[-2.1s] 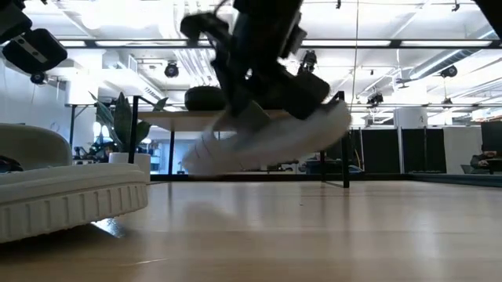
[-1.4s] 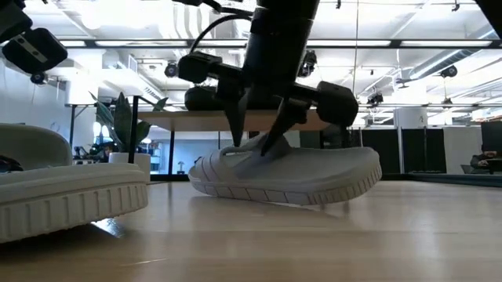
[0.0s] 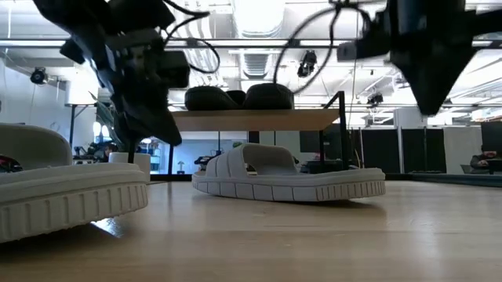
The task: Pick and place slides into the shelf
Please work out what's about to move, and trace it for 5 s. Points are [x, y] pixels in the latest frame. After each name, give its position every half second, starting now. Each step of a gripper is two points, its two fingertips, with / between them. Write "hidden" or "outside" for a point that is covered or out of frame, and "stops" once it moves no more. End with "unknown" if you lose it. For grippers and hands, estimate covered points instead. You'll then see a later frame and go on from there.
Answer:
light grey slide sandal: [284, 175] [283, 175] [279, 177] [278, 178] [278, 177] [272, 177] [261, 177] [251, 177] stops
robot's left gripper: [180, 141]/[180, 141] [191, 169]/[191, 169] [209, 162]/[209, 162] [221, 131]/[221, 131] [194, 160]/[194, 160] [218, 179]/[218, 179] [184, 164]/[184, 164] [141, 67]/[141, 67] [90, 73]/[90, 73] outside outside
robot's right gripper: [426, 117]/[426, 117] [415, 178]/[415, 178] [350, 187]/[350, 187] [293, 156]/[293, 156] [338, 172]/[338, 172] [335, 190]/[335, 190] [349, 182]/[349, 182] [312, 169]/[312, 169] [296, 166]/[296, 166] [332, 143]/[332, 143] [313, 114]/[313, 114]

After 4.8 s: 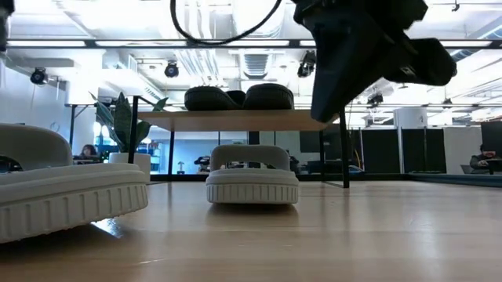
light grey slide sandal: [61, 184] [61, 184] [63, 182] [80, 182] [97, 182] [100, 182] [103, 180] [131, 178] [165, 175] stops
robot's left gripper: outside outside outside [44, 174]/[44, 174] outside outside outside [37, 220]/[37, 220] [154, 200]/[154, 200] [67, 94]/[67, 94] [49, 69]/[49, 69]
robot's right gripper: [318, 120]/[318, 120] [314, 114]/[314, 114] [316, 116]/[316, 116] [320, 120]/[320, 120] [341, 135]/[341, 135] [360, 143]/[360, 143] [364, 137]/[364, 137] [355, 137]/[355, 137] [371, 136]/[371, 136] [297, 83]/[297, 83] [290, 141]/[290, 141]

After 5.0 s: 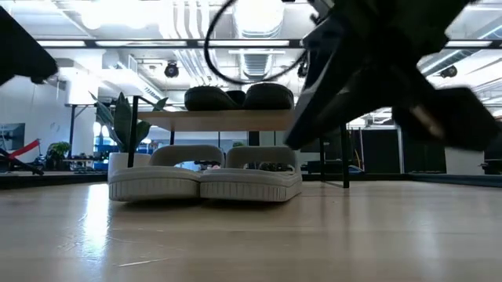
light grey slide sandal: [165, 175] [165, 175] [167, 175] [173, 175] [177, 175] [177, 175] [178, 175] [179, 174] stops
robot's left gripper: [49, 69]/[49, 69] [46, 91]/[46, 91] [46, 95]/[46, 95] [45, 98]/[45, 98] [47, 98]/[47, 98] [114, 120]/[114, 120] [176, 177]/[176, 177] [179, 173]/[179, 173] [86, 134]/[86, 134] [110, 174]/[110, 174] [134, 179]/[134, 179]
robot's right gripper: [290, 141]/[290, 141] [264, 158]/[264, 158] [267, 187]/[267, 187] [289, 178]/[289, 178] [262, 135]/[262, 135] [333, 90]/[333, 90] [354, 84]/[354, 84] [356, 85]/[356, 85] stops

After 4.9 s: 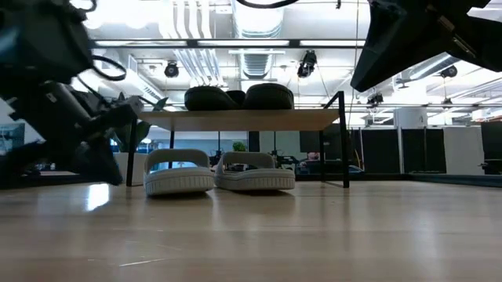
light grey slide sandal: [253, 173] [259, 173] [267, 173] [267, 173] [267, 173] [259, 173] [254, 173] stops
light grey slide sandal: [179, 174] [196, 172] [210, 173] [210, 173] [210, 173] [200, 173] [195, 173] [195, 173] [195, 173] [197, 173] [202, 172]
robot's left gripper: [121, 178]/[121, 178] [157, 176]/[157, 176] [169, 175]/[169, 174] [152, 130]/[152, 130] [131, 124]/[131, 124] [131, 125]/[131, 125] [130, 128]/[130, 128] [135, 138]/[135, 138] [184, 163]/[184, 163] [191, 173]/[191, 173] [198, 170]/[198, 170]
robot's right gripper: [356, 88]/[356, 88] [361, 92]/[361, 92] [367, 96]/[367, 96] [342, 149]/[342, 149] [316, 170]/[316, 170] [292, 179]/[292, 179] [283, 172]/[283, 172] [296, 137]/[296, 137] [328, 64]/[328, 64] [338, 36]/[338, 36] [339, 39]/[339, 39]

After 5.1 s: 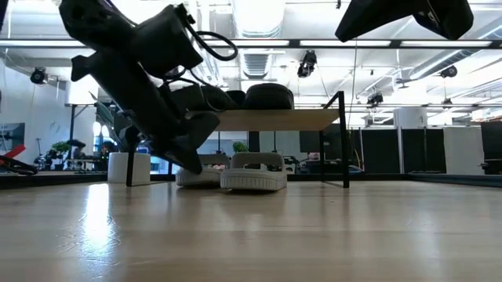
robot's left gripper: [198, 167]/[198, 167] [190, 102]/[190, 102] [38, 25]/[38, 25] [26, 27]/[26, 27] [40, 31]/[40, 31] [84, 64]/[84, 64] [136, 70]/[136, 70] [135, 60]/[135, 60] [134, 62]/[134, 62] [164, 79]/[164, 79] [189, 108]/[189, 108]
robot's right gripper: [339, 39]/[339, 39] [352, 74]/[352, 74] [268, 125]/[268, 125] [240, 180]/[240, 180] [253, 156]/[253, 156] [251, 110]/[251, 110] [282, 121]/[282, 121] [260, 182]/[260, 182] [260, 162]/[260, 162] [305, 68]/[305, 68] [409, 48]/[409, 48]

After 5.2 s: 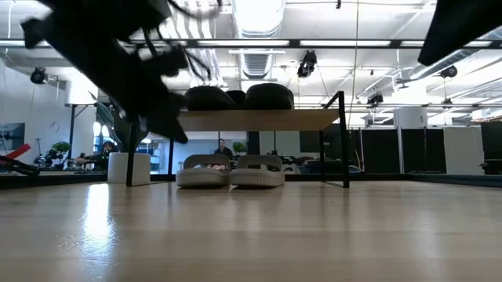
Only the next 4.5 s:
robot's left gripper: [185, 137]/[185, 137] [193, 166]/[193, 166] [191, 172]/[191, 172] [197, 147]/[197, 147] [194, 117]/[194, 117] [161, 129]/[161, 129] [186, 141]/[186, 141] outside [186, 17]/[186, 17] [152, 40]/[152, 40]
robot's right gripper: [422, 63]/[422, 63] [433, 83]/[433, 83] [438, 90]/[438, 90] [438, 92]/[438, 92] [421, 100]/[421, 100] [328, 124]/[328, 124] [318, 84]/[318, 84] [365, 36]/[365, 36] [386, 24]/[386, 24] [390, 22]/[390, 22]

